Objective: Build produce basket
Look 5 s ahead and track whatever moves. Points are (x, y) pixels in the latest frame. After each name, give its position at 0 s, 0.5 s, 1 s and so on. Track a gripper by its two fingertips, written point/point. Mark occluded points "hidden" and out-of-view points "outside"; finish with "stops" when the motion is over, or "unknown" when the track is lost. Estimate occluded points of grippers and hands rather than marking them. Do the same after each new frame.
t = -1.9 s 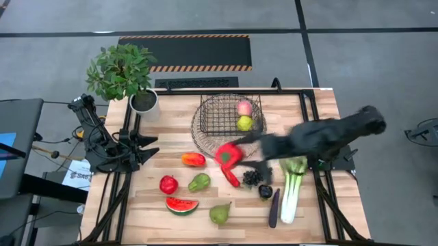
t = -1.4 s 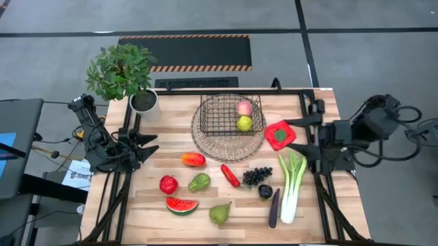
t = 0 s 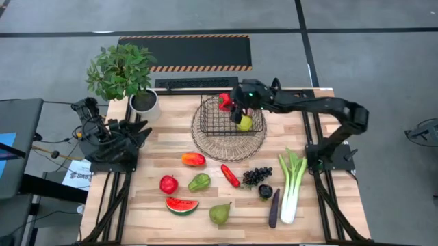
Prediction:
red bell pepper: (227, 103) (228, 108) (229, 108) (230, 108) (231, 109) (230, 109) (229, 111) (229, 111) hidden (229, 111) (229, 111)
robot's left gripper: (148, 121)/(152, 128) (146, 119)/(150, 126) (146, 119)/(150, 126) (146, 119)/(150, 126) (146, 119)/(150, 126) (146, 119)/(150, 126) (146, 119)/(151, 126) (147, 120)/(151, 128) (150, 124)/(153, 133) (152, 128)/(154, 137) (153, 130)/(155, 140)
robot's right gripper: (223, 107)/(227, 97) (224, 114)/(227, 105) (226, 112)/(229, 103) (227, 111)/(230, 100) (227, 110)/(231, 100) (228, 111)/(231, 100) (228, 111)/(233, 96) (215, 118)/(218, 102) (188, 150)/(191, 131) (181, 172)/(182, 154) (165, 184)/(166, 164)

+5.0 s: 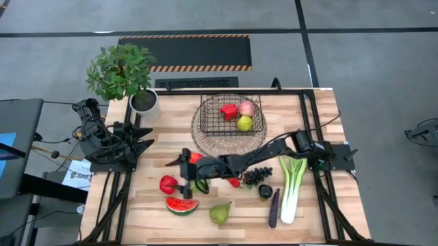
red pomegranate: (168, 184) (168, 184) (168, 184) (170, 184) (169, 181) (166, 176) (176, 168) (202, 159) (204, 138) (206, 117) (212, 106)
robot's right gripper: (165, 184)/(166, 164) (152, 190)/(152, 171) (159, 191)/(160, 173) (163, 192)/(165, 175) (163, 190)/(166, 177) (156, 184)/(158, 167) (166, 184)/(162, 155) (192, 172)/(201, 135) (190, 92)/(207, 78) (200, 101)/(211, 91) (202, 101)/(213, 93)

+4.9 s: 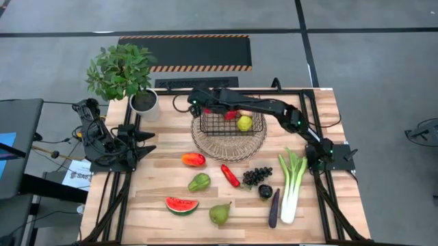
red pomegranate: (210, 107) (218, 105) hidden (235, 113) (228, 115) (228, 121) (222, 121) stops
robot's left gripper: (155, 135)/(156, 146) (155, 135)/(156, 146) (155, 135)/(157, 146) (155, 134)/(157, 145) (154, 133)/(157, 144) (154, 132)/(156, 143) (154, 133)/(157, 144) (157, 141)/(157, 153) (161, 151)/(161, 162) stops
robot's right gripper: (199, 102)/(211, 94) (232, 97)/(243, 88) (228, 106)/(239, 96) (229, 106)/(242, 99) (216, 116)/(226, 108) (219, 120)/(231, 110) (217, 121)/(229, 110) (212, 142)/(222, 129) (213, 190)/(220, 174) (205, 205)/(211, 187) (202, 203)/(208, 184)

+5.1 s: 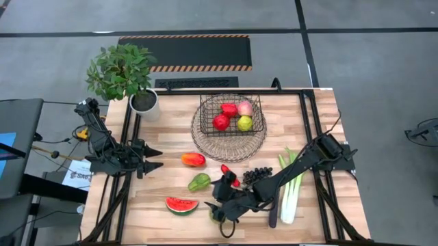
green pear: (220, 214) (220, 214) (220, 214) (220, 214) (221, 214) (221, 208) (213, 168) (212, 114) (214, 108) (216, 102) (215, 106)
robot's left gripper: (163, 153)/(164, 163) (163, 152)/(164, 162) (163, 152)/(164, 162) (163, 152)/(164, 162) (163, 152)/(164, 162) (163, 151)/(164, 161) (162, 148)/(164, 157) (161, 145)/(164, 154) (160, 142)/(163, 152) stops
robot's right gripper: (205, 203)/(211, 184) (212, 219)/(217, 198) (212, 220)/(217, 200) (208, 226)/(213, 206) (212, 222)/(218, 203) (212, 215)/(218, 200) (202, 169)/(210, 153) (201, 116)/(210, 104) (203, 101)/(213, 94) (205, 101)/(216, 95) (207, 104)/(218, 96)

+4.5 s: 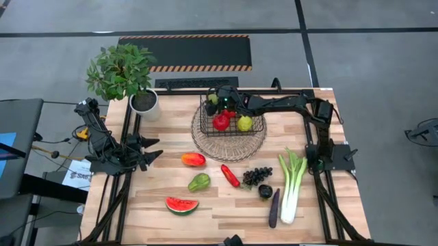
red pomegranate: (221, 122) hidden hidden hidden (229, 126) stops
green pear: (216, 102) (215, 106) (215, 110) stops
green chayote: (200, 182) (200, 182) (200, 182) (200, 182) (200, 182) (200, 182) (201, 173) (206, 151) (213, 129) (215, 123) (215, 119)
robot's right gripper: (205, 101)/(216, 95) (207, 104)/(218, 96) (209, 106)/(220, 96) (192, 158)/(198, 142) (196, 183)/(196, 166) (198, 189)/(198, 173) (199, 188)/(200, 175) (211, 130)/(219, 118) (213, 118)/(224, 112) stops

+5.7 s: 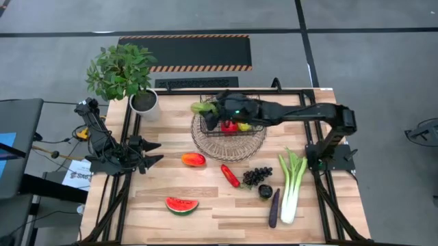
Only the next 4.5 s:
green chayote: (204, 109) (202, 137) (209, 141) (216, 146) (219, 142) (219, 137) (219, 127) (217, 117) (215, 119) (214, 123)
robot's right gripper: (199, 113)/(208, 105) (202, 140)/(198, 127) (213, 188)/(204, 169) (213, 170)/(212, 151) (219, 147)/(216, 135) (219, 140)/(217, 130) (217, 140)/(217, 128) (211, 113)/(223, 106) (211, 121)/(223, 117) (212, 121)/(223, 115)

